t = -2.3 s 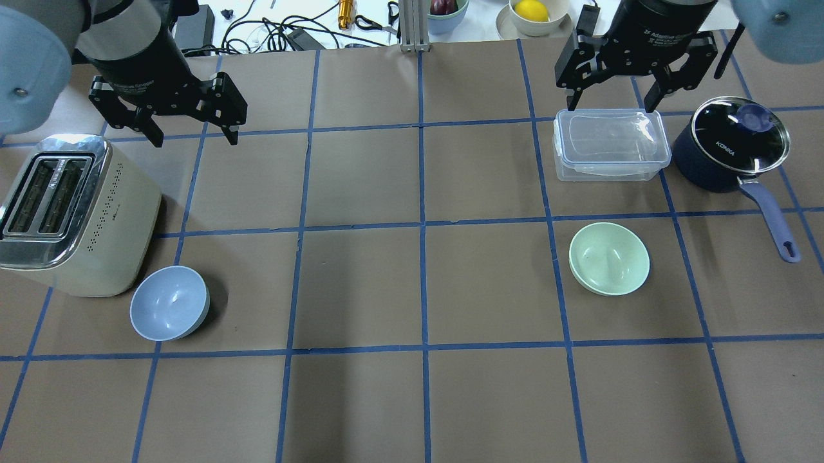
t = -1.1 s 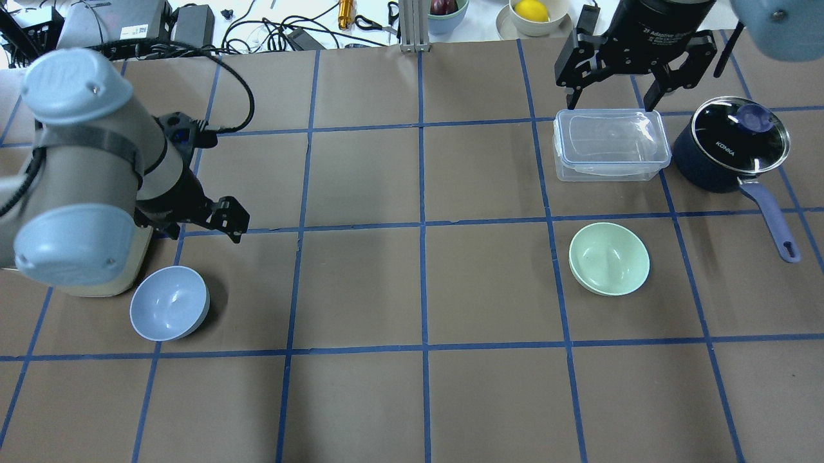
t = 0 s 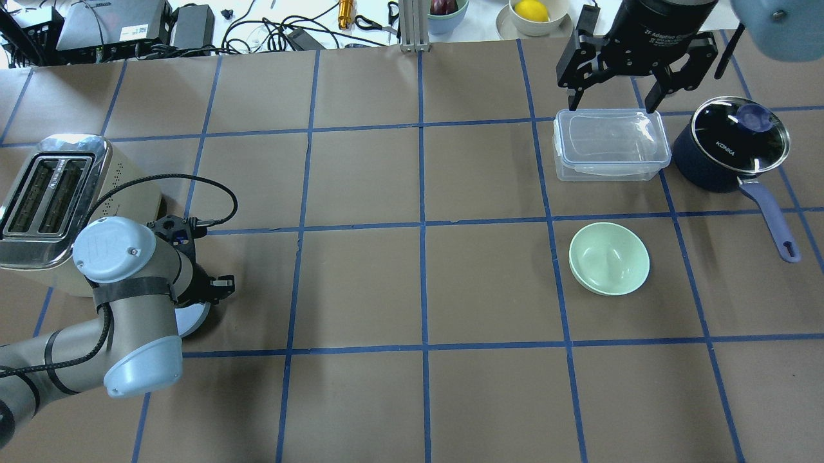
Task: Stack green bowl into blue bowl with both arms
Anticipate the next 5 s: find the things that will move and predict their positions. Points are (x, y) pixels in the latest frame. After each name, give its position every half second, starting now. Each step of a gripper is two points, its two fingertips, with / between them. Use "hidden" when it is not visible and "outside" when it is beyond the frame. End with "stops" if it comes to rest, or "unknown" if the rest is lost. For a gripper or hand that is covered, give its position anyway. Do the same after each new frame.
blue bowl: (171, 304) (261, 264) (359, 229) (408, 229) (416, 229) stops
green bowl: (609, 258) (609, 258) (609, 258) (609, 258) (609, 258) (609, 258) (609, 258) (556, 238) (489, 211) (435, 196) (421, 214)
robot's left gripper: (206, 299)/(222, 297) (286, 243)/(288, 242) (392, 203)/(394, 202) (430, 204)/(440, 197) (387, 160)/(432, 143) (271, 118)/(331, 111) (182, 120)/(249, 118) (165, 118)/(233, 116) stops
robot's right gripper: (574, 105)/(645, 108) (572, 104)/(643, 107) (575, 104)/(645, 107) (597, 107)/(667, 108) (655, 162)/(716, 163) (630, 235)/(682, 238) (627, 258)/(658, 260) (635, 244)/(638, 244) (560, 184)/(563, 185) (467, 211)/(469, 211) (453, 230)/(455, 231)

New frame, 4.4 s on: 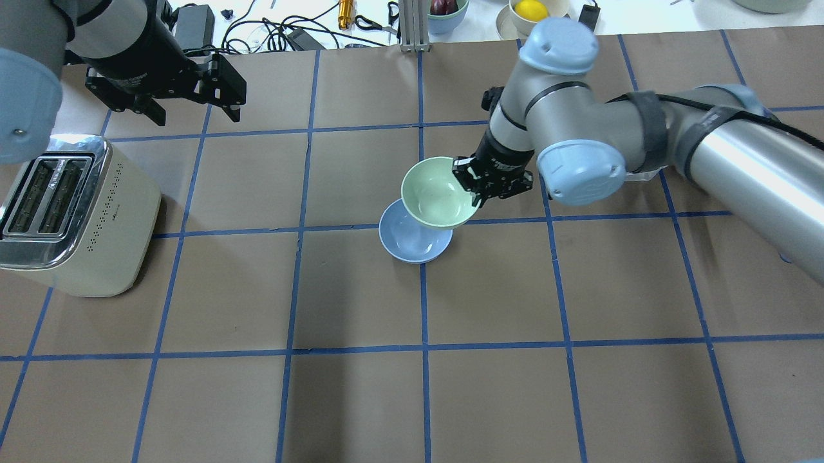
green bowl: (439, 192) (425, 209) (415, 221) stops
robot's right gripper: (482, 199)/(485, 200) (454, 231)/(457, 231) (452, 225)/(455, 225) (457, 182)/(492, 187) (532, 125)/(593, 123) (610, 129)/(680, 121) (611, 124)/(681, 116) (608, 123)/(679, 117) (606, 127)/(677, 121) (608, 136)/(679, 131) (600, 138)/(671, 134)

